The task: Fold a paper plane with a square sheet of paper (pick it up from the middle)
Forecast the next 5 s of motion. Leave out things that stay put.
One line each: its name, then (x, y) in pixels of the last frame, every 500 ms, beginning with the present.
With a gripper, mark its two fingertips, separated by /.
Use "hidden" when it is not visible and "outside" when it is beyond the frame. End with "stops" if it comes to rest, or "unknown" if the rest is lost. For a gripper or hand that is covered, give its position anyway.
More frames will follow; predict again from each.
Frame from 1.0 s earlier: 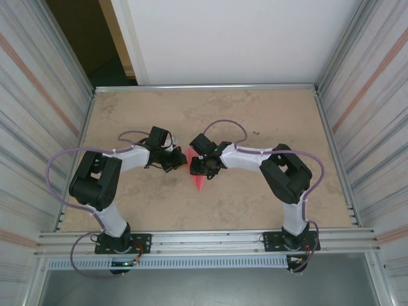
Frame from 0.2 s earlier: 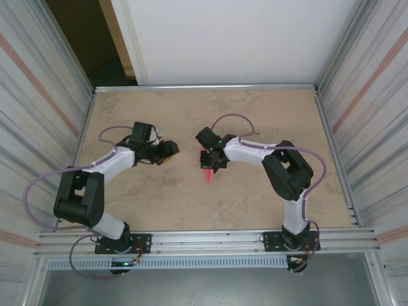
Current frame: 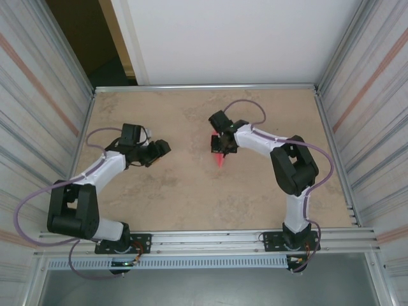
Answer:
red paper plane: (219, 147) (220, 140) (219, 142) (218, 141) (218, 139) (219, 135) (220, 132) stops
robot's left gripper: (160, 157)/(170, 150) (153, 160)/(167, 151) (152, 161)/(168, 152) (153, 162)/(168, 153) (153, 163)/(169, 153) (153, 163)/(169, 153) (153, 163)/(169, 153) (149, 157)/(165, 148) (122, 144)/(143, 135) (110, 150)/(132, 145) (122, 148)/(143, 147)
robot's right gripper: (218, 150)/(219, 150) (221, 144)/(223, 144) (220, 147)/(225, 147) (218, 148)/(226, 147) (218, 148)/(226, 147) (219, 144)/(228, 144) (219, 140)/(228, 139) (218, 129)/(230, 129) (266, 123)/(290, 130) (288, 151)/(310, 159) (279, 144)/(300, 148)

